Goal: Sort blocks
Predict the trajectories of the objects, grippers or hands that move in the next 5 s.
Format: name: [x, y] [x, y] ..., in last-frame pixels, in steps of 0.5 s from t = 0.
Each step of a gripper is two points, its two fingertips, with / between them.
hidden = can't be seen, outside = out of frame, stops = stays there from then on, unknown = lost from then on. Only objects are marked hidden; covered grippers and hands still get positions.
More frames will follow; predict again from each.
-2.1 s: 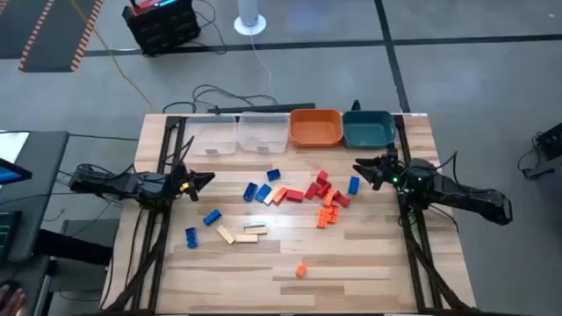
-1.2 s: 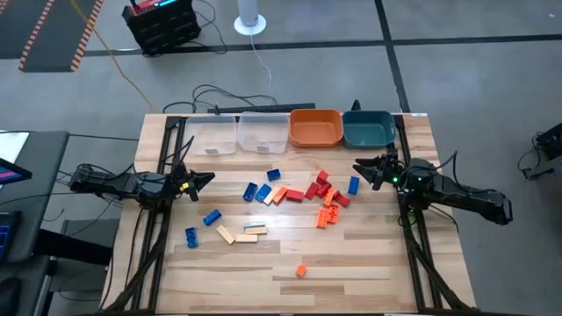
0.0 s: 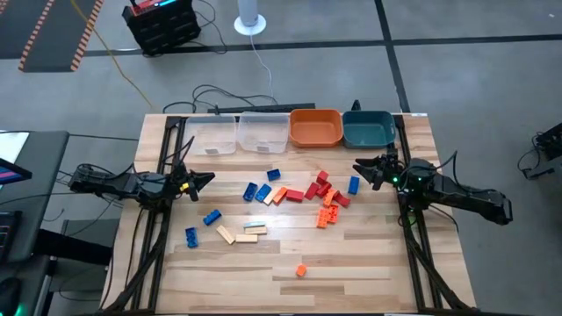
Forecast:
wooden block: [255, 225] [255, 225] [255, 225] [255, 225] [255, 225] [255, 225] [255, 225] [255, 225] [255, 224] [251, 201] hidden
robot's left gripper: [215, 176]/[215, 177] [214, 172]/[215, 172] [217, 181]/[217, 183] [221, 180]/[222, 181] [231, 185]/[231, 187] [242, 182]/[245, 193] [248, 191]/[254, 201] [249, 214]/[252, 227] [248, 220]/[249, 226] [248, 213]/[249, 216] [245, 155]/[246, 158]
robot's right gripper: [353, 166]/[355, 161] [353, 166]/[355, 161] [356, 157]/[359, 152] [355, 156]/[360, 151] [346, 182]/[347, 172] [336, 190]/[341, 178] [322, 194]/[329, 180] [323, 191]/[330, 178] [323, 191]/[329, 177] [323, 191]/[329, 177] [318, 187]/[326, 174]

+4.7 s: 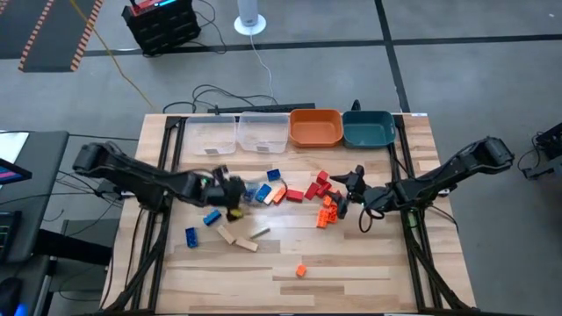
wooden block: [249, 187] hidden hidden hidden [254, 140] [254, 140] [254, 140] hidden hidden [255, 144] [255, 144]
wooden block: [259, 233] [259, 233] [259, 233] [259, 233] [259, 233] hidden hidden hidden hidden [256, 129] [256, 129]
robot's left gripper: [242, 187]/[243, 190] [246, 141]/[248, 144] [250, 134]/[254, 140] [259, 159]/[261, 169] [258, 214]/[260, 224] [259, 227]/[262, 237] [261, 222]/[262, 224] [261, 149]/[262, 151] [256, 129]/[260, 136] [256, 181]/[257, 191] [251, 233]/[249, 245]
robot's right gripper: [322, 189]/[330, 176] [313, 185]/[321, 172] stops

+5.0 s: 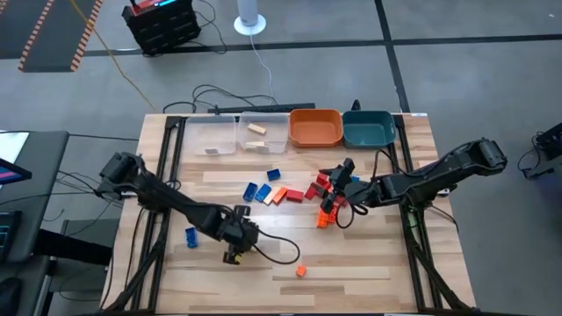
blue brick: hidden [212, 217] hidden hidden hidden hidden hidden hidden hidden [207, 137] [207, 137]
robot's left gripper: [251, 233]/[249, 245] [253, 240]/[250, 251] [229, 223]/[227, 234] [206, 211]/[210, 221] [204, 211]/[209, 220] [212, 208]/[213, 212] [211, 157]/[214, 160] [204, 139]/[208, 142] [207, 140]/[212, 146] [199, 199]/[203, 207] [186, 241]/[182, 250]

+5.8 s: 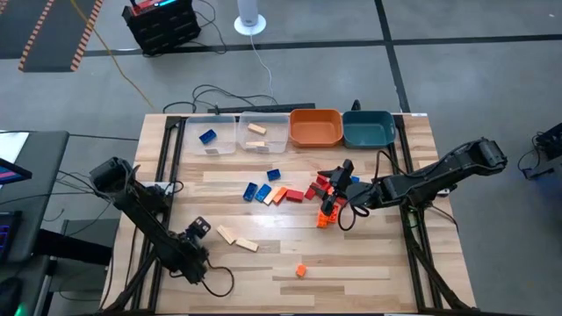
blue brick: [191, 237] [191, 237] [192, 230] hidden hidden hidden hidden [215, 143] stops
red brick: [294, 196] [294, 196] [294, 196] [294, 196] [294, 196] [294, 196] [294, 196] [294, 196] [294, 196] [295, 192] [296, 183]
robot's left gripper: [195, 232]/[182, 244] [198, 234]/[186, 241] [206, 219]/[201, 224] [215, 153]/[216, 160] [212, 135]/[215, 141] [213, 126]/[221, 141] [244, 169]/[249, 185] [277, 187]/[278, 205] [300, 189]/[298, 205] [295, 195]/[294, 201] [296, 180]/[296, 187]
robot's right gripper: [310, 186]/[318, 172] [310, 186]/[318, 172] [310, 186]/[318, 172] [310, 186]/[318, 172] [310, 186]/[318, 172] [311, 191]/[318, 176] [311, 193]/[318, 179] [311, 197]/[317, 182] [331, 199]/[339, 185] [330, 198]/[337, 184] [324, 204]/[331, 189]

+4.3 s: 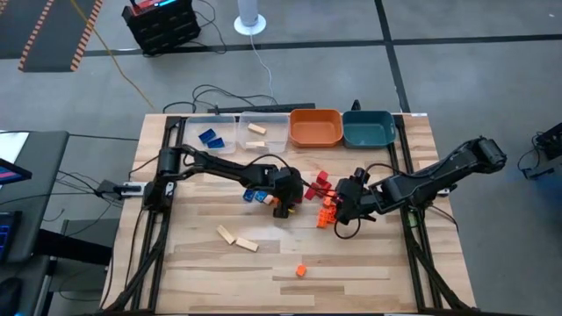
red brick: [294, 196] [296, 186] [297, 185] [299, 191] [301, 193] [302, 194] [304, 191] [306, 187] hidden hidden [321, 128]
robot's left gripper: [296, 192]/[294, 205] [296, 189]/[295, 196] [296, 183]/[296, 190] [303, 191]/[302, 199] [304, 191]/[303, 199] [305, 191]/[304, 199] [305, 189]/[304, 200] [279, 177]/[281, 190] [265, 192]/[266, 203] stops
robot's right gripper: [330, 200]/[338, 186] [326, 202]/[333, 188] [319, 200]/[327, 184] [301, 199]/[306, 180] [292, 201]/[296, 182] [292, 199]/[296, 182] [293, 194]/[295, 184] [298, 181]/[302, 171] [314, 129]/[321, 123] [315, 126]/[321, 121] [310, 133]/[318, 124]

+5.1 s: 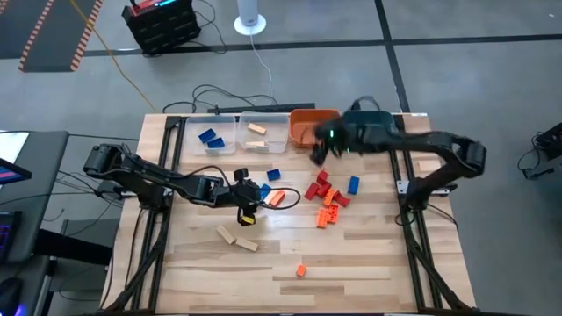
red brick: [322, 177] [322, 177] [322, 177] [322, 177] [322, 176] [317, 143] [313, 134] stops
robot's right gripper: [309, 146]/[315, 136] [321, 181]/[327, 171] [320, 183]/[327, 171] [316, 180]/[324, 169] [316, 175]/[320, 168] [313, 135]/[319, 129] [307, 140]/[314, 130] [323, 199]/[323, 186] [319, 200]/[318, 186] [324, 198]/[322, 186] [326, 193]/[325, 188]

